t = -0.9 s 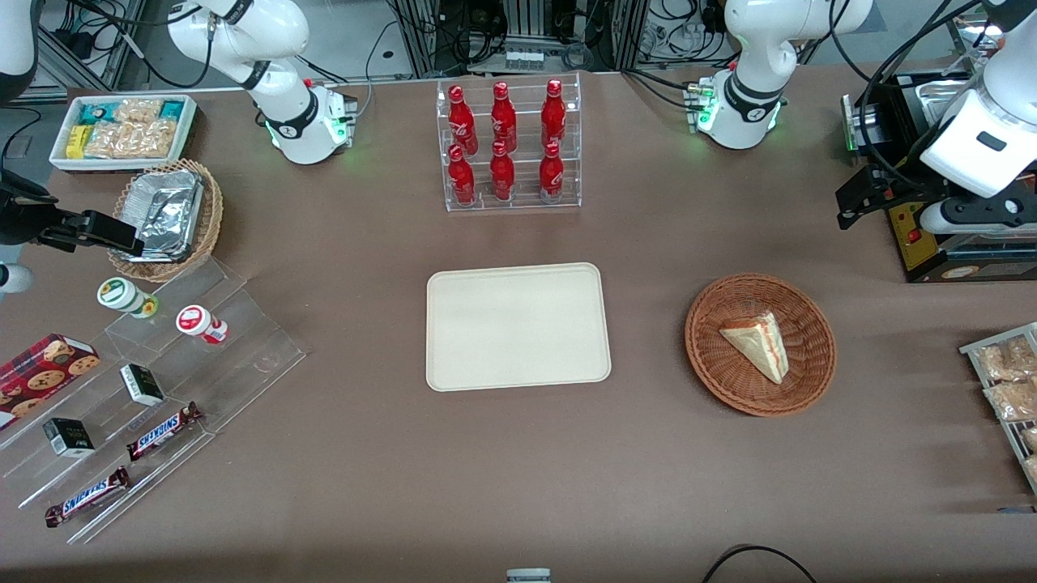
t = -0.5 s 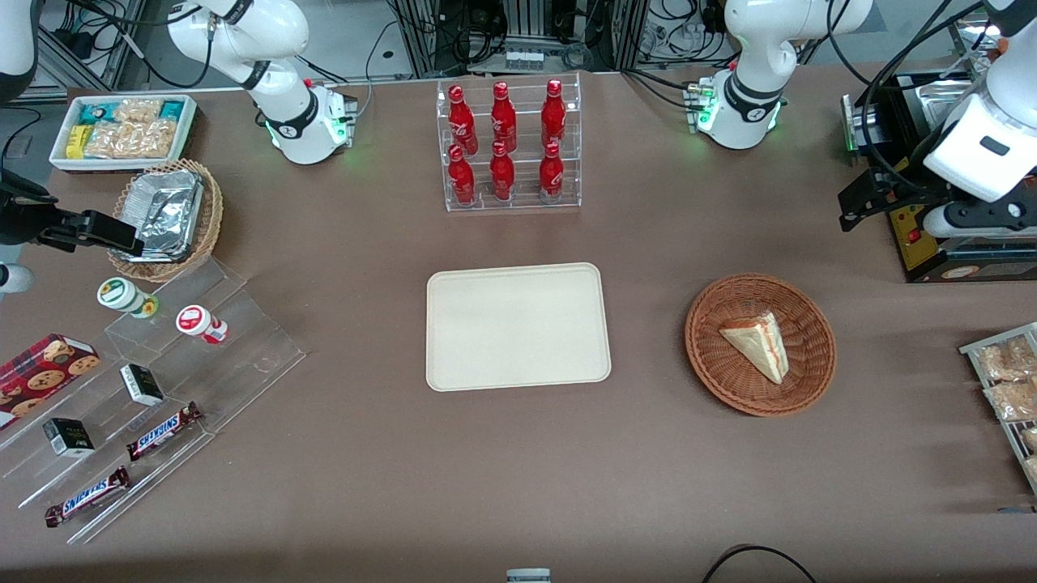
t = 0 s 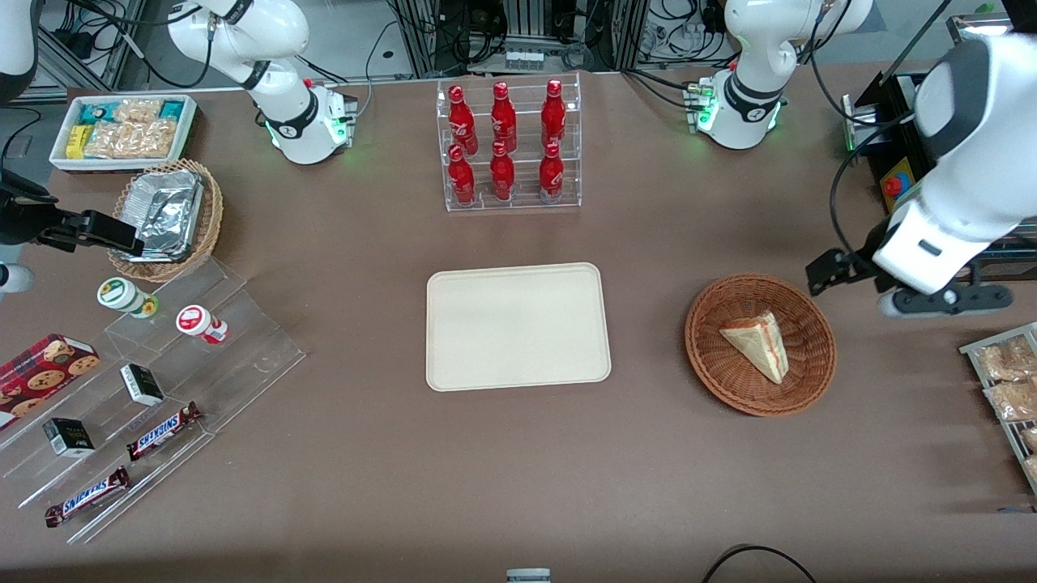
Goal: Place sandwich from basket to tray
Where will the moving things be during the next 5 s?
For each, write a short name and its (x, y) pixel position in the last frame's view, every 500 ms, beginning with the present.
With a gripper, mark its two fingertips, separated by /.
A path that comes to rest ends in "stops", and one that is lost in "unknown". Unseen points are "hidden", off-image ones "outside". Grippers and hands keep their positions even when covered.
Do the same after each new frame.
triangular sandwich: (760, 343) (760, 343) (760, 343) (760, 343) (760, 343) (760, 343) (767, 340) (756, 333) (668, 320) (585, 320) (543, 324)
gripper: (814, 289)/(875, 286) (780, 323)/(829, 312) (764, 324)/(806, 308) (754, 336)/(793, 318) (746, 338)/(782, 320) (745, 337)/(773, 323) (761, 335)/(771, 330) (758, 315)/(766, 312) (657, 286)/(666, 285) (564, 288)/(572, 288) (530, 296)/(538, 296)

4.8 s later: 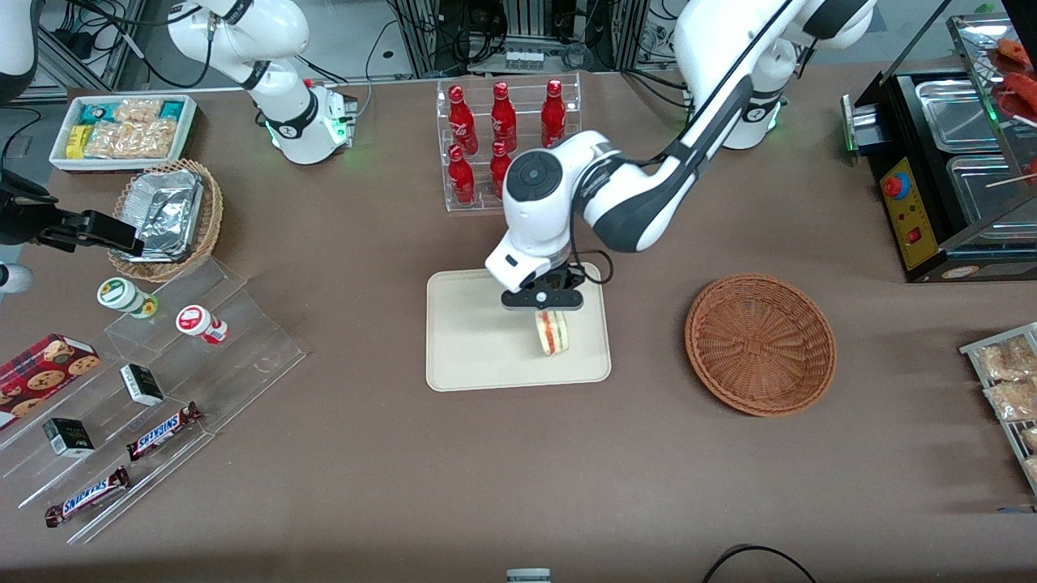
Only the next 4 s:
triangular sandwich: (551, 324) (535, 324) (519, 324) stops
gripper: (544, 296)/(551, 296) (514, 296)/(521, 297) (510, 302)/(517, 303) (498, 304)/(526, 307) (510, 312)/(560, 306) (611, 299)/(667, 281) (724, 270)/(788, 259) (807, 235)/(872, 234) (840, 240)/(907, 241)

